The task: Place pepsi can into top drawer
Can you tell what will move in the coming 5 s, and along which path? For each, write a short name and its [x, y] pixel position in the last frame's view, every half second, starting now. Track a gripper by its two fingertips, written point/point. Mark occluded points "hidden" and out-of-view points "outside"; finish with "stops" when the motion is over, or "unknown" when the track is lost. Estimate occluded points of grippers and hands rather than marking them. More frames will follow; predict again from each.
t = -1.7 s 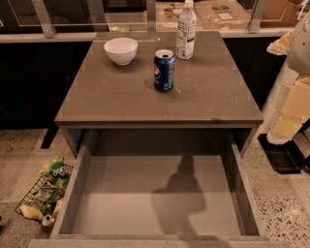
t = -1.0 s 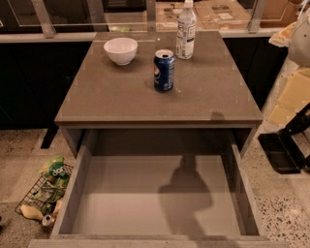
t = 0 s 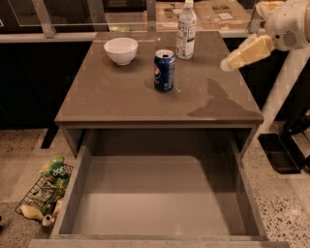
robot gripper: [223, 66]/[258, 6] [215, 64]/[253, 11] [207, 62]/[248, 15] [197, 64]/[240, 24] [183, 74]/[223, 43] [169, 82]/[207, 57] [160, 84]/[196, 60] [154, 84]/[190, 60] [150, 83]/[186, 57] [149, 77]/[172, 59] [152, 72]/[163, 62]

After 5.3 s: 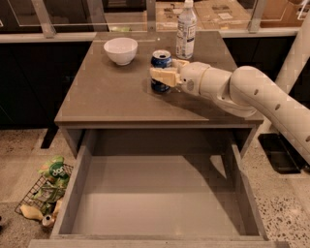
blue Pepsi can: [161, 71] [159, 71] [159, 70] [170, 69] [182, 68] [206, 83] [228, 98] [229, 107] [231, 116] [217, 125] [196, 143]
robot gripper: [152, 72]/[163, 62] [150, 72]/[161, 62] [149, 71]/[160, 60] [160, 71]/[172, 57] [171, 71]/[183, 55] [195, 88]/[207, 68] [217, 105]/[230, 83] [220, 114]/[231, 92] [223, 124]/[232, 100] [211, 133]/[219, 110] [191, 152]/[197, 131]

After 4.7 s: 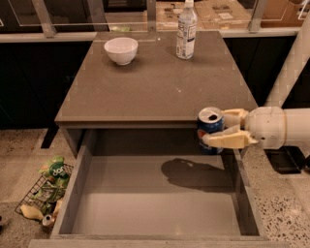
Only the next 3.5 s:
blue Pepsi can: [211, 131] [189, 149] [170, 161] [154, 169] [139, 175] [134, 179] [132, 181] [131, 182]
robot gripper: [204, 139]/[212, 118] [184, 158]/[190, 137] [165, 170]/[170, 150] [149, 178]/[154, 158] [134, 186]/[139, 165] [129, 188]/[134, 168] [127, 191]/[132, 169] [126, 192]/[131, 169]

